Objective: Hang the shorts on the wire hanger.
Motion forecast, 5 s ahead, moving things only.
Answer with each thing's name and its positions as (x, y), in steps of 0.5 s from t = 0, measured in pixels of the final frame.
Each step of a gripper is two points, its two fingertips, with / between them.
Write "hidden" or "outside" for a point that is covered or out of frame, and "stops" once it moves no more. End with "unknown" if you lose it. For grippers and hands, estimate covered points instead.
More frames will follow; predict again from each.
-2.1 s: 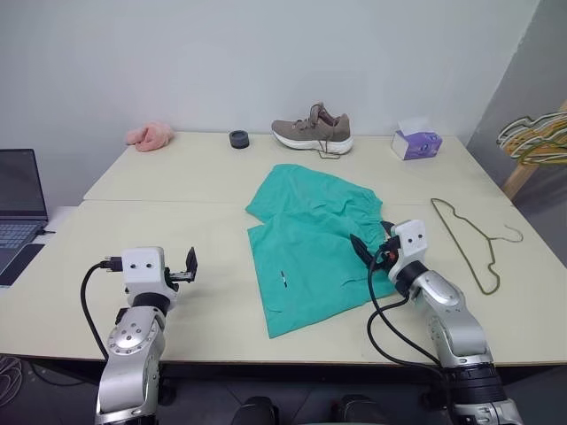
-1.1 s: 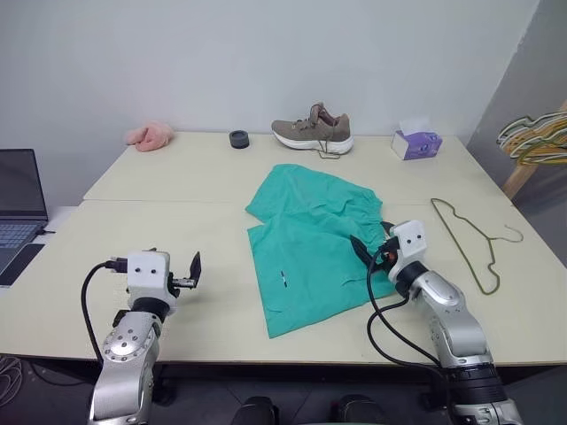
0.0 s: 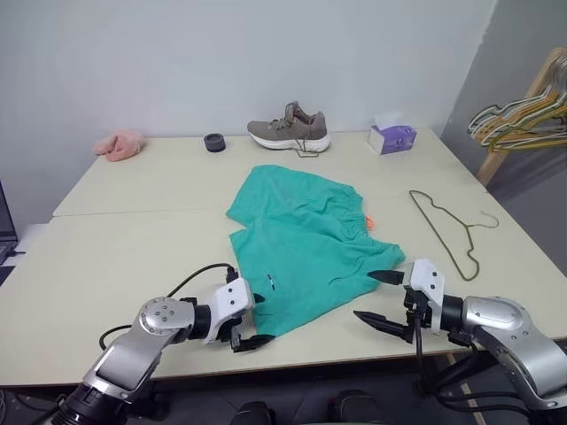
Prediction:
teal shorts: (303, 245) (297, 240) (289, 237) (282, 256) (282, 292) (286, 302) (280, 304) (269, 308) stops
olive green wire hanger: (453, 232) (446, 229) (445, 227) (447, 229) (450, 231) (451, 231) (440, 227) (416, 221) (402, 222) (379, 220) (318, 209)
left gripper: (265, 299)/(276, 336) (256, 287)/(260, 296) (232, 285)/(234, 288) (209, 323)/(210, 327) (203, 377)/(206, 383) (224, 313)/(230, 344) (255, 238)/(268, 264) (261, 232)/(274, 260) (251, 224)/(269, 252) (241, 216)/(261, 244) (228, 212)/(248, 233)
right gripper: (367, 274)/(353, 311) (372, 250)/(364, 283) (360, 251)/(361, 269) (362, 283)/(363, 292) (379, 328)/(377, 336) (387, 285)/(390, 311) (439, 225)/(418, 240) (450, 231)/(437, 247) (439, 241)/(432, 250) (421, 242)/(419, 246) (374, 208)/(374, 211)

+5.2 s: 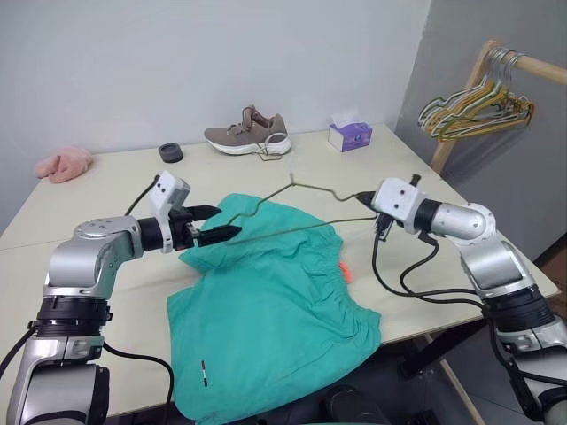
olive green wire hanger: (293, 205) (281, 217) (279, 223) (279, 231) (288, 244) (292, 254) (292, 259) (329, 253) (396, 250) (391, 260) (385, 270)
left gripper: (222, 210)/(243, 228) (236, 242)/(247, 254) (249, 267)/(252, 272) (244, 270)/(246, 275) (245, 276)/(247, 281) (245, 280)/(246, 285) (250, 267)/(251, 287) (237, 252)/(243, 280) (217, 245)/(230, 274) (222, 250)/(233, 281) (228, 255)/(237, 287)
right gripper: (355, 195)/(356, 197) (340, 199)/(341, 201) (338, 204)/(339, 206) (353, 214)/(344, 259) (343, 247)/(339, 287) (337, 273)/(335, 291) (337, 287)/(336, 292) (364, 292)/(362, 296) (411, 303)/(410, 305) (409, 314)/(408, 317) (408, 325)/(407, 328)

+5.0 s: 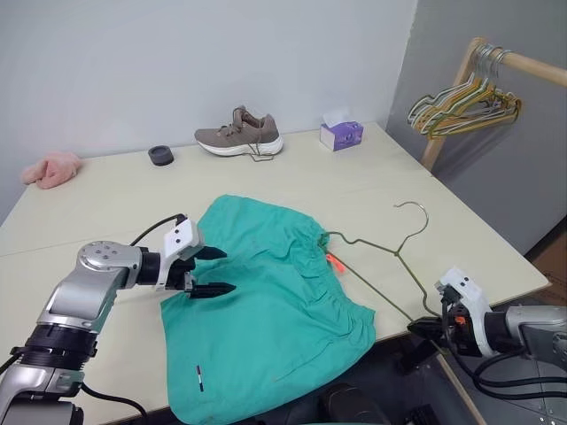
teal shorts: (260, 313) (260, 313) (259, 313) (252, 313) (244, 314) (238, 314) (234, 314) (229, 316) stops
olive green wire hanger: (385, 270) (379, 277) (365, 269) (357, 265) (352, 263) (336, 266) (325, 269) (314, 268) (301, 255) (288, 246) (271, 251)
left gripper: (228, 255)/(237, 287) (229, 255)/(238, 287) (229, 253)/(239, 284) (221, 243)/(235, 272) (211, 230)/(229, 257) (206, 235)/(223, 260) (202, 234)/(218, 259) (199, 227)/(216, 253) (198, 213)/(216, 239) (210, 209)/(222, 240) (233, 236)/(234, 275)
right gripper: (408, 325)/(407, 328) (400, 331)/(399, 334) (380, 320)/(379, 323) (372, 317)/(371, 319) (367, 316)/(366, 319) (356, 320)/(355, 324) (348, 323)/(348, 326) (344, 321)/(343, 325) (334, 300)/(333, 304) (328, 282)/(327, 286) (320, 277)/(319, 282)

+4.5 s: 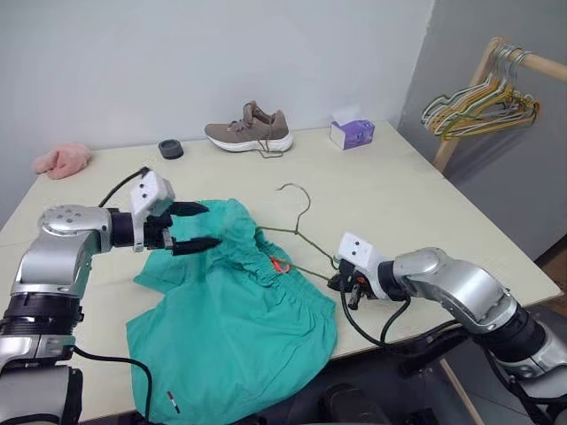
teal shorts: (229, 314) (226, 317) (224, 316) (227, 316) (228, 316) (227, 316) (227, 315) (244, 311) stops
olive green wire hanger: (288, 246) (271, 251) (266, 243) (271, 237) (271, 234) (270, 231) (268, 228) (259, 218) (254, 212) stops
left gripper: (210, 209)/(222, 240) (233, 236)/(234, 275) (227, 267)/(229, 272) (227, 265)/(229, 269) (227, 265)/(229, 268) (228, 263)/(229, 267) (228, 261)/(229, 265) (219, 263)/(221, 266) (215, 261)/(216, 264) stops
right gripper: (328, 282)/(327, 286) (320, 277)/(319, 282) (315, 272)/(314, 276) (345, 247)/(342, 270) (362, 264)/(356, 298) (344, 297)/(332, 328) (326, 309)/(317, 320) (349, 276)/(348, 281) (355, 260)/(353, 266) (341, 256)/(327, 270) (330, 253)/(314, 269)

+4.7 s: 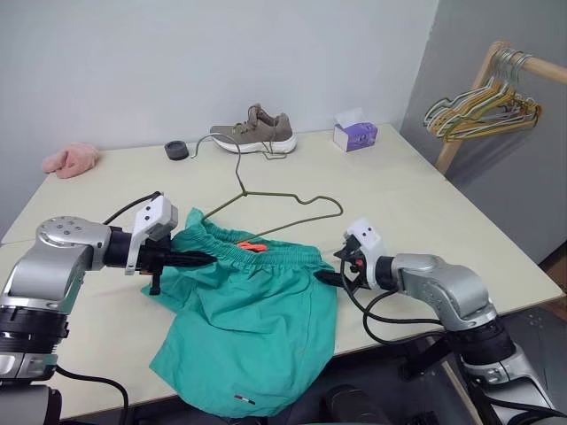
teal shorts: (245, 310) (248, 309) (250, 308) (252, 308) (252, 310) (254, 309) (256, 308) (263, 313) (271, 316) (275, 313) (324, 306)
olive green wire hanger: (253, 210) (250, 214) (247, 217) (244, 226) (243, 238) (249, 247) (258, 256) (267, 263) (279, 263) (289, 261) (364, 258)
left gripper: (216, 258)/(217, 260) (211, 260)/(212, 263) (206, 262)/(207, 265) (201, 266)/(202, 268) (196, 270)/(197, 273) (202, 279)/(202, 282) (213, 285)/(214, 289) (223, 290)/(224, 293) (230, 284)/(233, 291) (225, 253)/(239, 275) (249, 230)/(260, 256)
right gripper: (333, 254)/(313, 274) (329, 252)/(315, 266) (324, 251)/(318, 258) (322, 251)/(320, 254) (322, 253)/(321, 256) (322, 253)/(321, 257) (318, 253)/(316, 257) (342, 252)/(335, 275) (333, 269)/(326, 289) (334, 279)/(330, 285) (391, 291)/(388, 295)

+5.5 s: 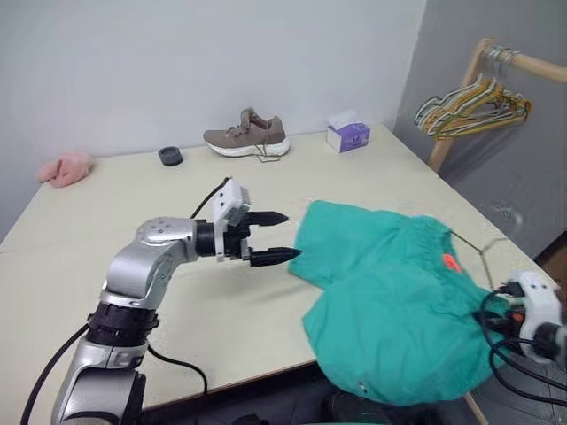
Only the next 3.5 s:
teal shorts: (397, 299) (524, 290) (555, 232) (545, 269) (546, 270) (544, 296) (543, 313) (540, 345)
left gripper: (290, 219)/(302, 252) (336, 212)/(347, 251) (358, 189)/(374, 236) (379, 187)/(394, 237) (391, 190)/(407, 240) (371, 195)/(391, 240) (257, 215)/(294, 234) (152, 233)/(203, 230)
right gripper: (476, 313)/(473, 316) outside outside outside outside outside outside (361, 194)/(331, 210)

